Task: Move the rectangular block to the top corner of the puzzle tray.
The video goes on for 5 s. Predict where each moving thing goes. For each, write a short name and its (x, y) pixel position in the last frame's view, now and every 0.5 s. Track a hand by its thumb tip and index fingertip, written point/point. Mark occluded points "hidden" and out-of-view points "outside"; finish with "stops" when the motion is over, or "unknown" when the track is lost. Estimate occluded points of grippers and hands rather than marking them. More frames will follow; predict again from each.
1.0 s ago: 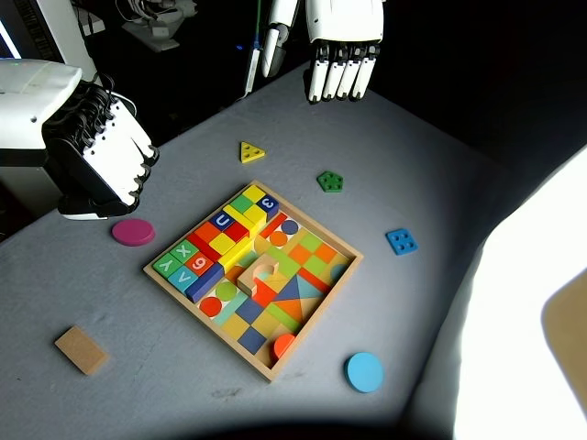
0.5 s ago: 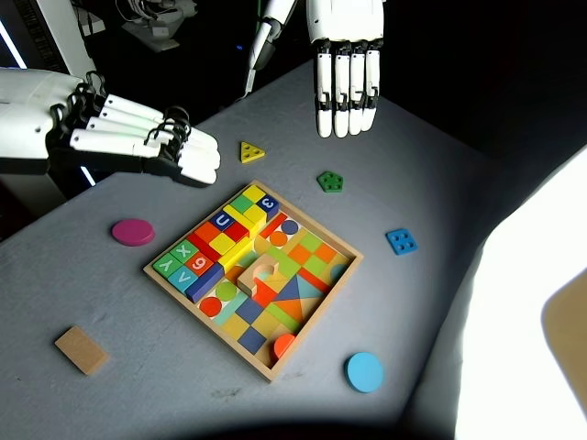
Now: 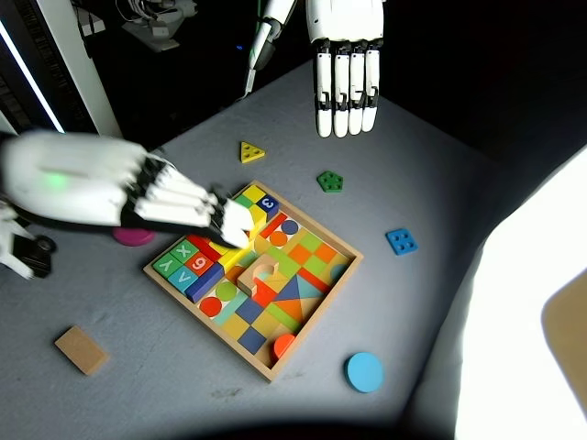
wooden arch block: (258, 274) (258, 274) (258, 274) (258, 274) (258, 274) (258, 274) (258, 274) hidden hidden hidden (278, 341)
left robot hand: (188, 197)/(248, 216) (220, 225)/(276, 243) (236, 238)/(287, 256) (242, 240)/(288, 261) (248, 243)/(288, 265) (249, 247)/(283, 266) (249, 249)/(281, 266) (247, 250)/(280, 280) (249, 251)/(286, 306) (252, 272)/(291, 337) (257, 276)/(291, 341)

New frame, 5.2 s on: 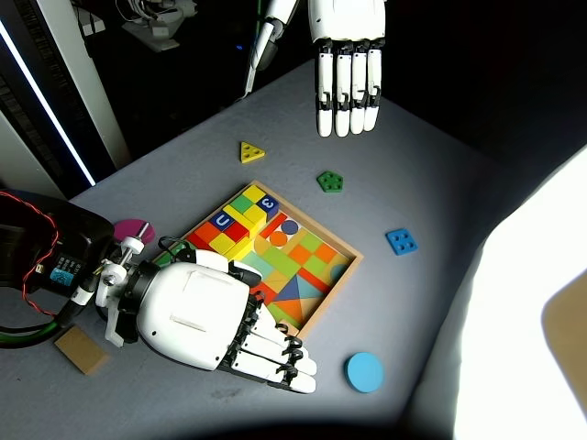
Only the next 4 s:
left robot hand: (259, 278)/(292, 342) (259, 276)/(293, 342) (259, 274)/(295, 341) (256, 269)/(300, 338) (254, 270)/(296, 338) (256, 271)/(299, 340) (241, 258)/(286, 331) (198, 230)/(248, 306) (156, 201)/(209, 281)

